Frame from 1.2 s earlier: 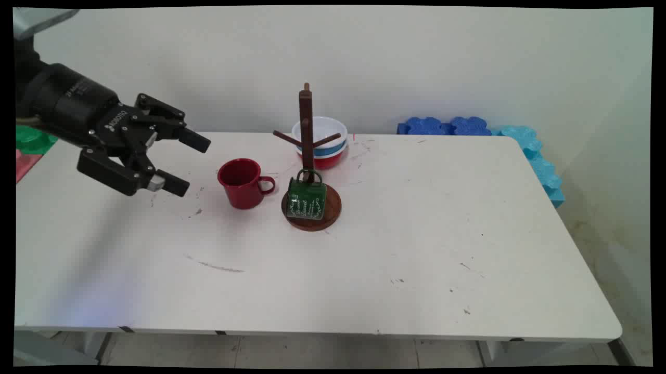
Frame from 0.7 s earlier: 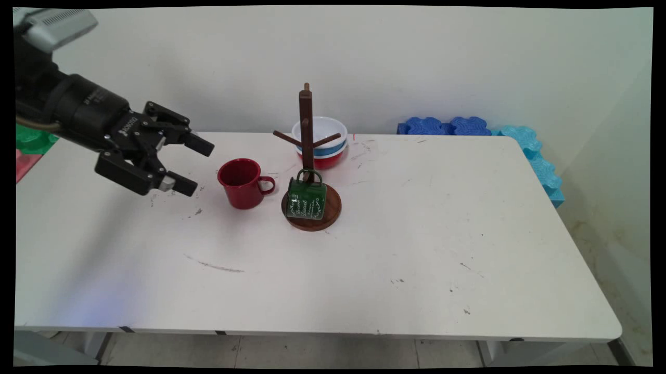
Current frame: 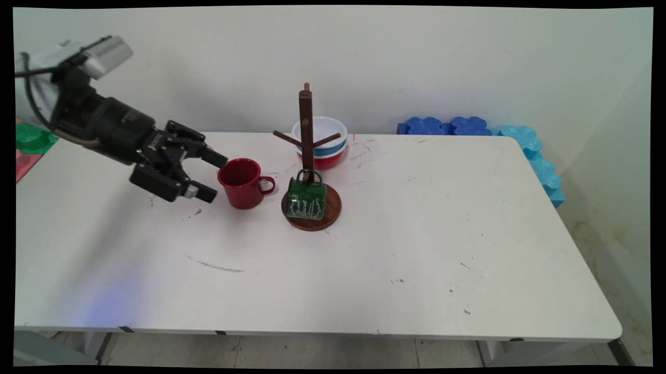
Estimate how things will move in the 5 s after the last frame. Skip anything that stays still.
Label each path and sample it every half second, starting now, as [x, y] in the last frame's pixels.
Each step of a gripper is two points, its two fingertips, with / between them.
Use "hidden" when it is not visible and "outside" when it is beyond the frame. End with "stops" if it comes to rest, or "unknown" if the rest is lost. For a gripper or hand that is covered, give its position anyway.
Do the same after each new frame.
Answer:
black robot gripper: [225, 162]/[214, 196] [239, 172]/[231, 203] [253, 178]/[248, 207] [266, 185]/[265, 211] [278, 190]/[280, 214] [286, 192]/[288, 215] [294, 194]/[296, 216] [303, 197]/[305, 212] [310, 200]/[311, 207] stops

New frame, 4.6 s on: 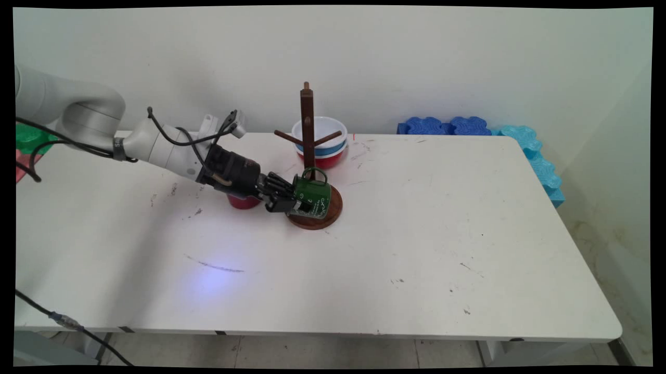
green mug: [312, 195] [311, 191] [306, 191] [297, 193] [285, 196] [266, 192] [240, 185] [215, 184] [203, 189] [194, 194] [194, 197]
black robot gripper: [311, 201]/[312, 207] [310, 198]/[310, 204] [304, 198]/[304, 205] [294, 200]/[293, 208] [281, 204]/[279, 211] [262, 200]/[258, 207] [236, 193]/[232, 199] [213, 191]/[208, 198] [200, 195]/[196, 202] [190, 199]/[186, 205] [191, 201]/[187, 207]

